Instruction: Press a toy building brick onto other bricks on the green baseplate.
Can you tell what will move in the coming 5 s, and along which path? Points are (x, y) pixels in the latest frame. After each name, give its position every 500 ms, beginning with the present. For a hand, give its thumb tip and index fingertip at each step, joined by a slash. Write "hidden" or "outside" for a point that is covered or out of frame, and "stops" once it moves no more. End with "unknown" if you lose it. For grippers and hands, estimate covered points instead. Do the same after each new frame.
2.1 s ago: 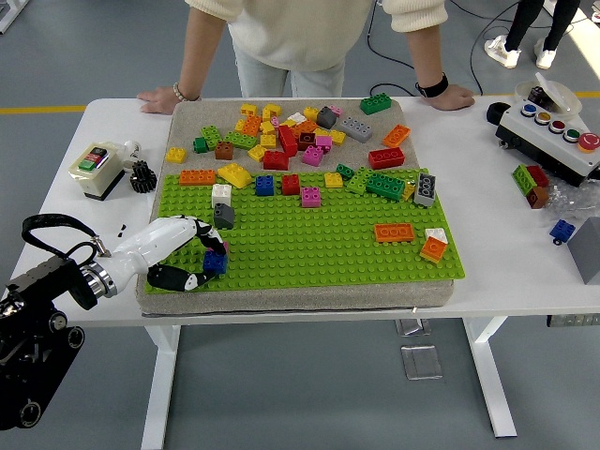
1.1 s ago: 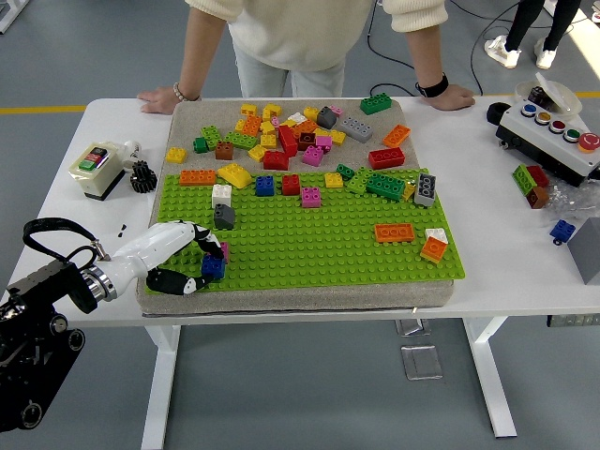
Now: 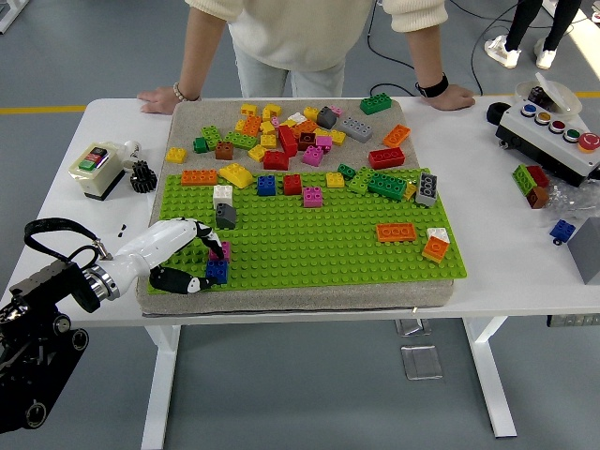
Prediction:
white and black robot hand: (216, 280)/(222, 259) (218, 279)/(225, 252) (219, 277)/(225, 247) (218, 280)/(225, 249) (218, 279)/(224, 248) (219, 276)/(225, 243) stops

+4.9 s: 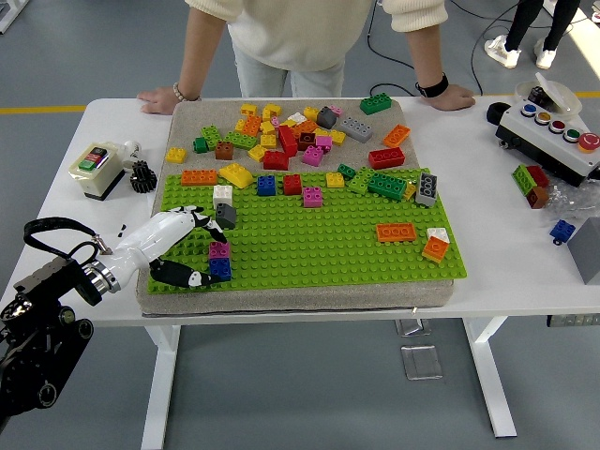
white and black robot hand: (219, 278)/(225, 243) (220, 277)/(224, 241) (219, 277)/(225, 241) (216, 278)/(223, 240) (223, 288)/(218, 255) (227, 290)/(220, 260) (227, 292)/(220, 264) (226, 294)/(220, 266) (224, 295)/(218, 266) (224, 294)/(217, 265) (226, 283)/(221, 246)

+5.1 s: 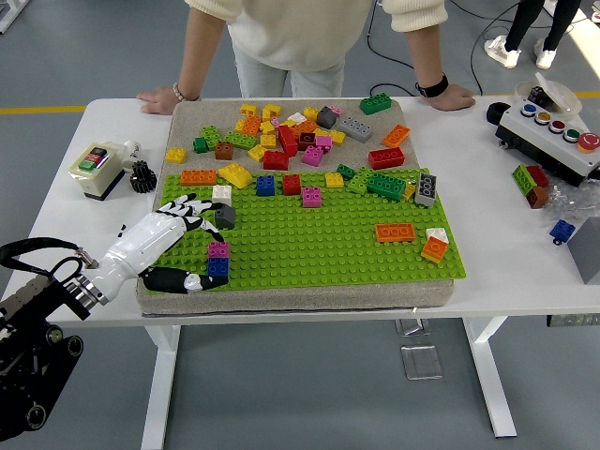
white and black robot hand: (227, 280)/(222, 241) (218, 284)/(212, 245) (220, 299)/(213, 258) (228, 307)/(219, 267) (228, 304)/(219, 266) (226, 304)/(218, 263) (228, 290)/(222, 246) (231, 266)/(228, 222) (236, 248)/(233, 204) (241, 243)/(239, 198) (244, 243)/(244, 198)

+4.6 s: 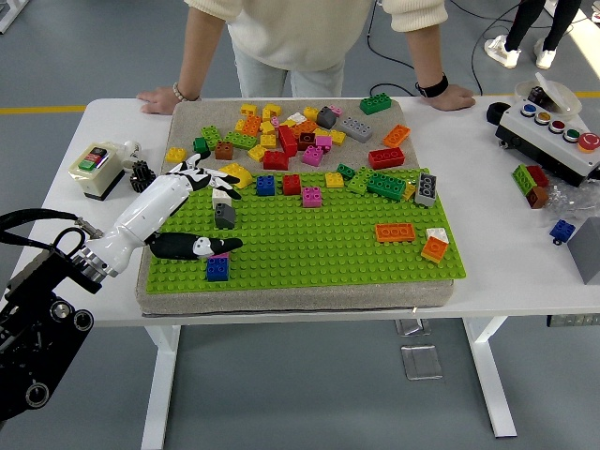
white square brick: (222, 197) (222, 197) (222, 197) (222, 197) (222, 197) (222, 197) (222, 196) (231, 198) (249, 211) (255, 232) (258, 233)
dark gray square brick: (225, 217) (225, 217) (225, 217) (225, 217) (225, 217) (225, 217) (225, 217) (249, 214) (298, 210) stops
white and black robot hand: (242, 243)/(240, 198) (245, 243)/(245, 199) (247, 229)/(248, 187) (247, 223)/(248, 183) (247, 217)/(248, 177) (247, 211)/(248, 173) (245, 205)/(245, 168) (239, 199)/(239, 163) (235, 199)/(235, 162) (235, 211)/(235, 171) (235, 229)/(234, 178)
human hand on the left: (174, 112)/(142, 110) (174, 112)/(142, 110) (174, 112)/(142, 110) (174, 112)/(142, 110) (174, 112)/(142, 110) (179, 108)/(158, 112) (203, 141)/(189, 148) (243, 197)/(218, 202) (261, 208)/(236, 215) (269, 227)/(241, 232) (250, 181)/(218, 189)

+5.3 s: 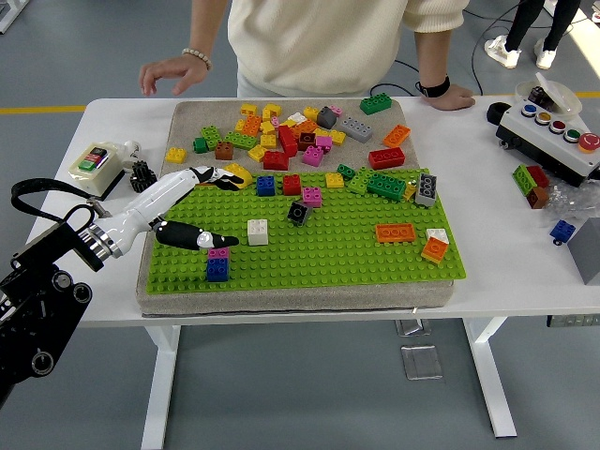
white square brick: (258, 233) (258, 233) (258, 233) (258, 233) (258, 233) (258, 233) (258, 231) (258, 229) (257, 227) (258, 219) (257, 219)
white and black robot hand: (238, 241)/(238, 188) (247, 246)/(252, 193) (252, 208)/(258, 192) (259, 235)/(269, 203) (260, 247)/(272, 205) (257, 247)/(268, 207) (257, 240)/(265, 211) (259, 233)/(265, 215) (258, 230)/(264, 213) (257, 220)/(262, 206) (255, 219)/(260, 207)
human hand on the left: (174, 92)/(153, 94) (169, 109)/(131, 109) stops

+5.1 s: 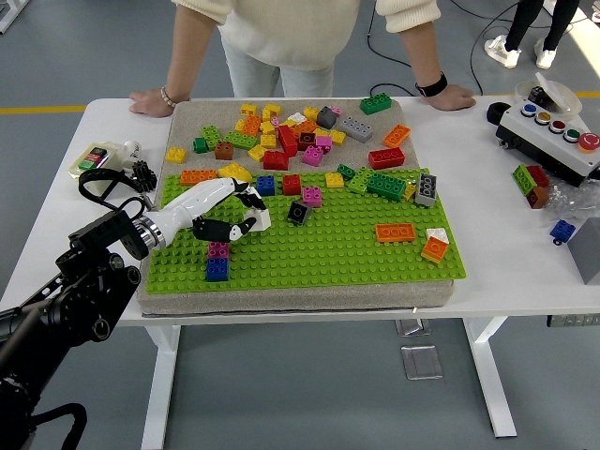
white square brick: (257, 219) (261, 226) (265, 236) (268, 240) (268, 240) (268, 240) (268, 240) (268, 241) (266, 235) (262, 221) (244, 215)
white and black robot hand: (255, 219)/(260, 207) (259, 226)/(263, 214) (261, 241)/(269, 216) (262, 252)/(274, 213) (263, 253)/(272, 217) (263, 251)/(272, 223) (264, 251)/(272, 226) (264, 251)/(271, 229) (262, 245)/(269, 222) (258, 231)/(265, 209) (239, 225)/(247, 202)

